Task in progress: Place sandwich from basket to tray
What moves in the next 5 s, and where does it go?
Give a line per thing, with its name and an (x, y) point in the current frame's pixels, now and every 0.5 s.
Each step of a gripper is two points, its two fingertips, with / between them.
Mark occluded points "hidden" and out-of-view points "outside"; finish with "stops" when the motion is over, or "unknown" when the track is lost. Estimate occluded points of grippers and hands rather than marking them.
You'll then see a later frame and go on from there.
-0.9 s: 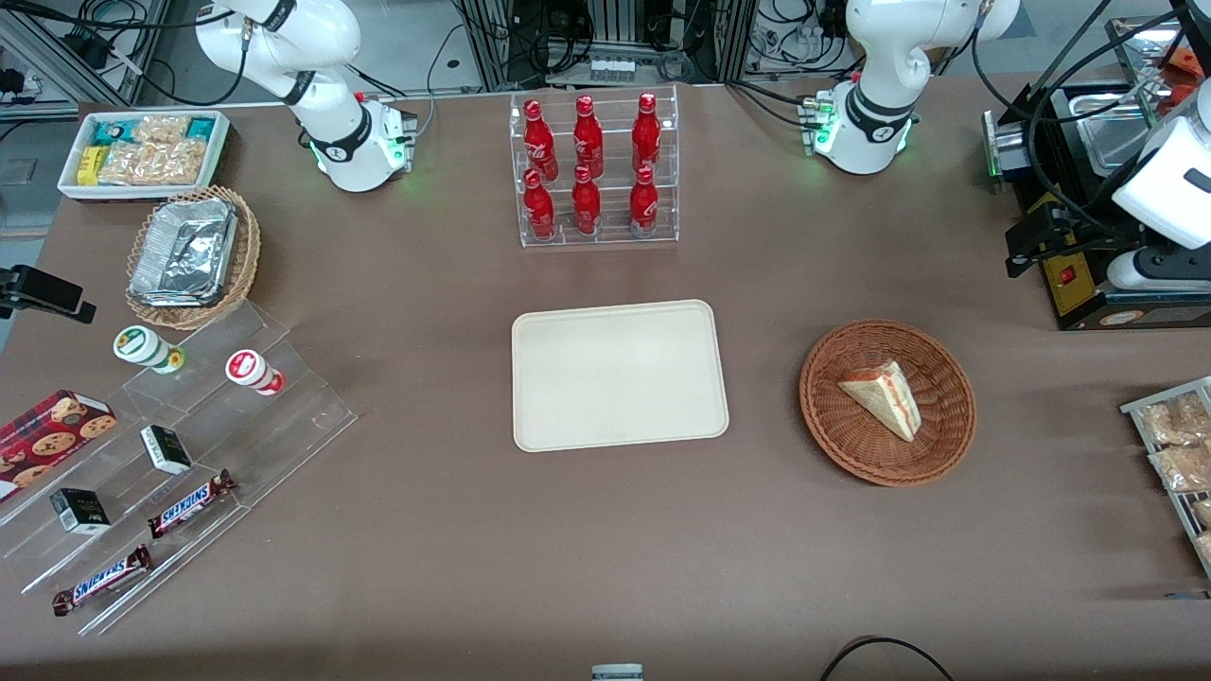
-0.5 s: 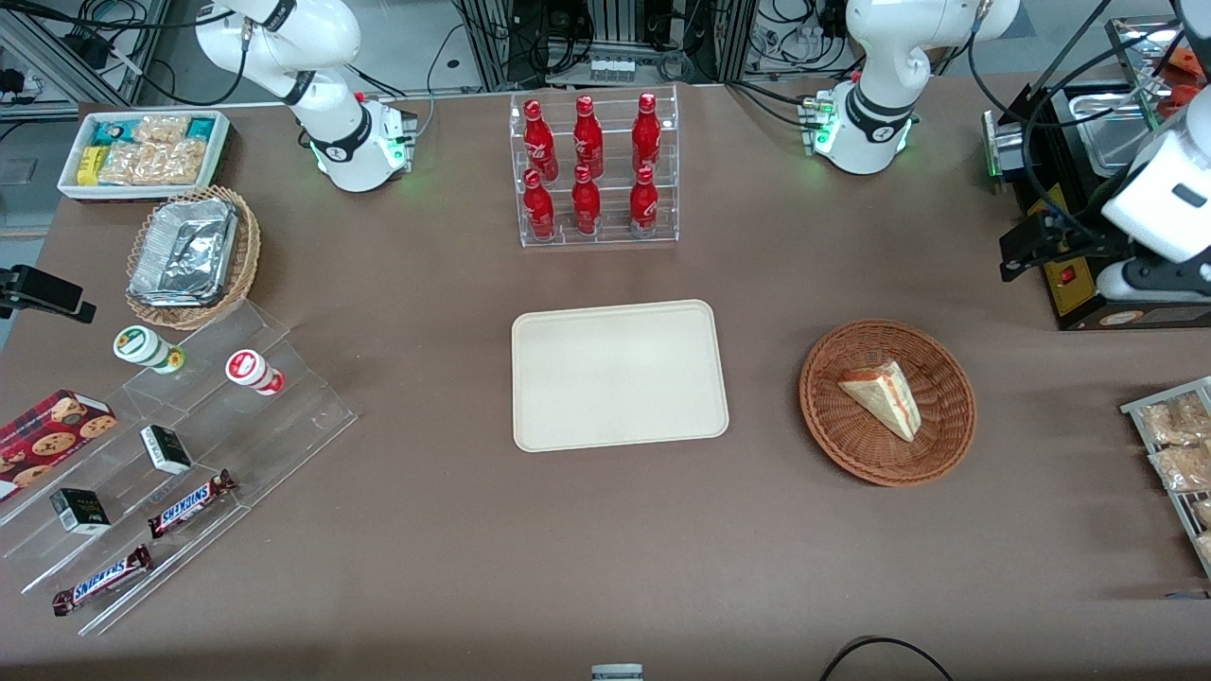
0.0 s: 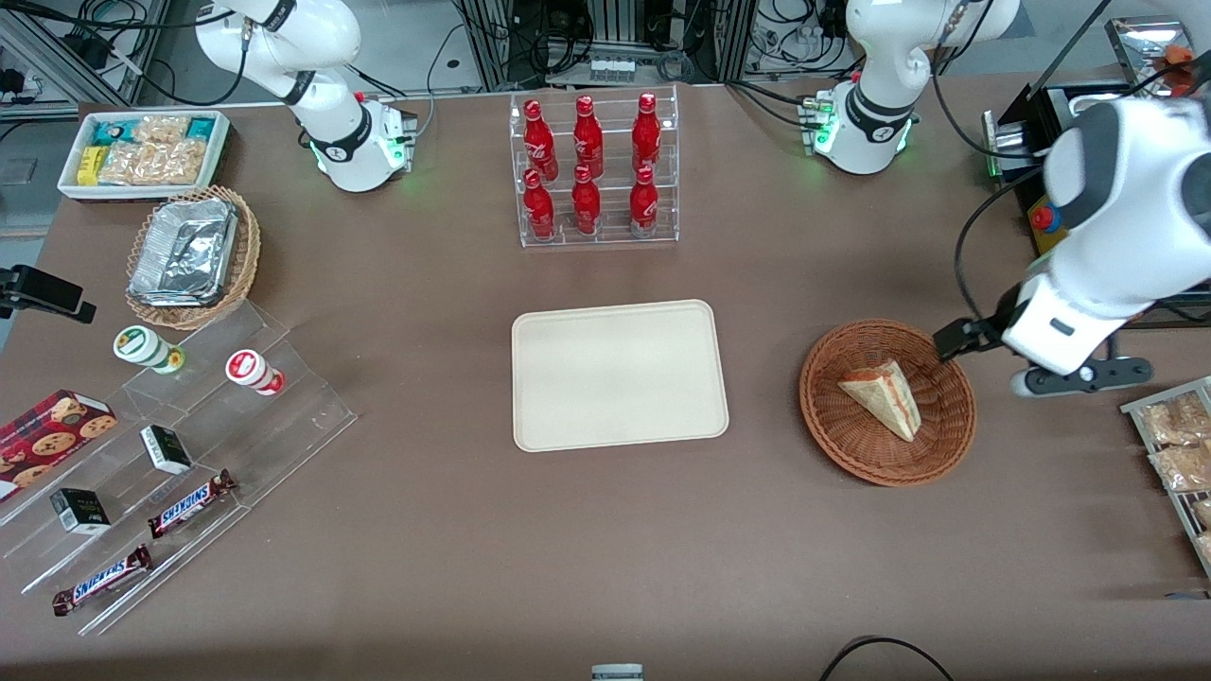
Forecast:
triangular sandwich: (884, 397) (884, 397) (884, 397) (894, 400) (873, 389) (769, 368) (647, 373) (622, 374) (611, 375) stops
gripper: (945, 354)/(1012, 346) (885, 370)/(929, 339) (871, 382)/(909, 352) (872, 399)/(893, 380) (900, 372)/(913, 362) (748, 335)/(759, 332) (630, 347)/(640, 345) (605, 353)/(613, 353) (602, 356)/(621, 355) (603, 336)/(660, 328) (790, 299)/(860, 272)

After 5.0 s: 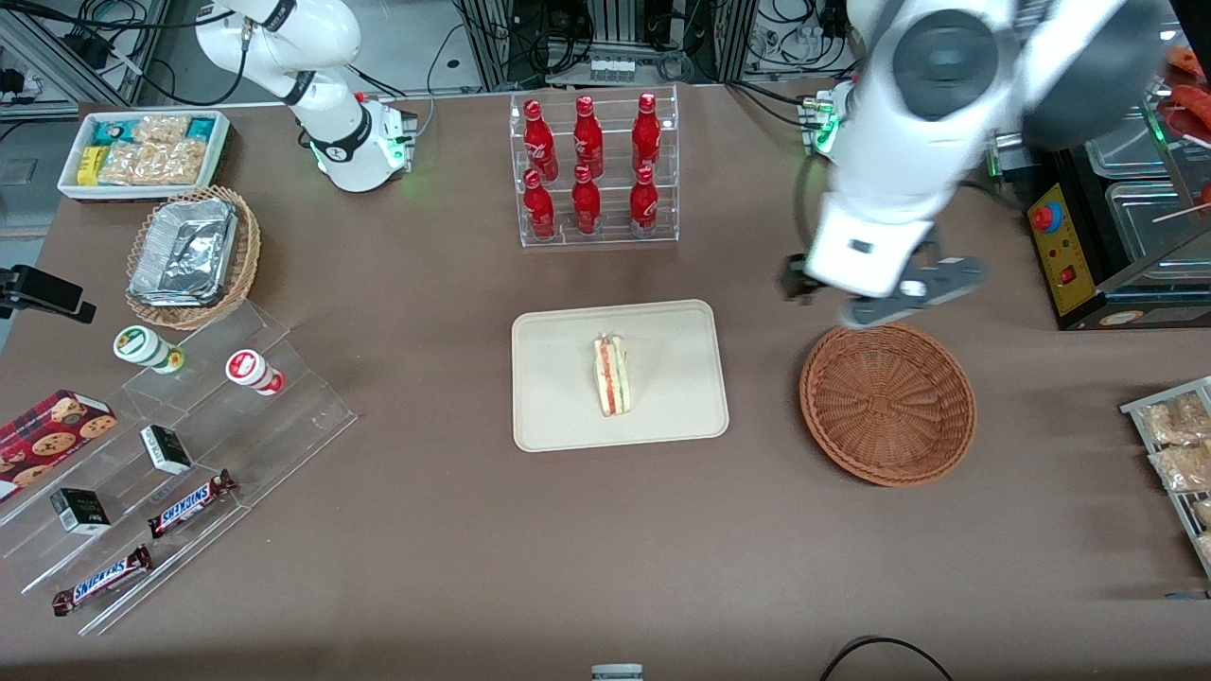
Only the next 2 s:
gripper: (802, 299)/(872, 272) (927, 286)/(1004, 275) (1013, 266)/(1093, 266) (995, 280)/(1078, 284) (999, 291)/(1083, 294)

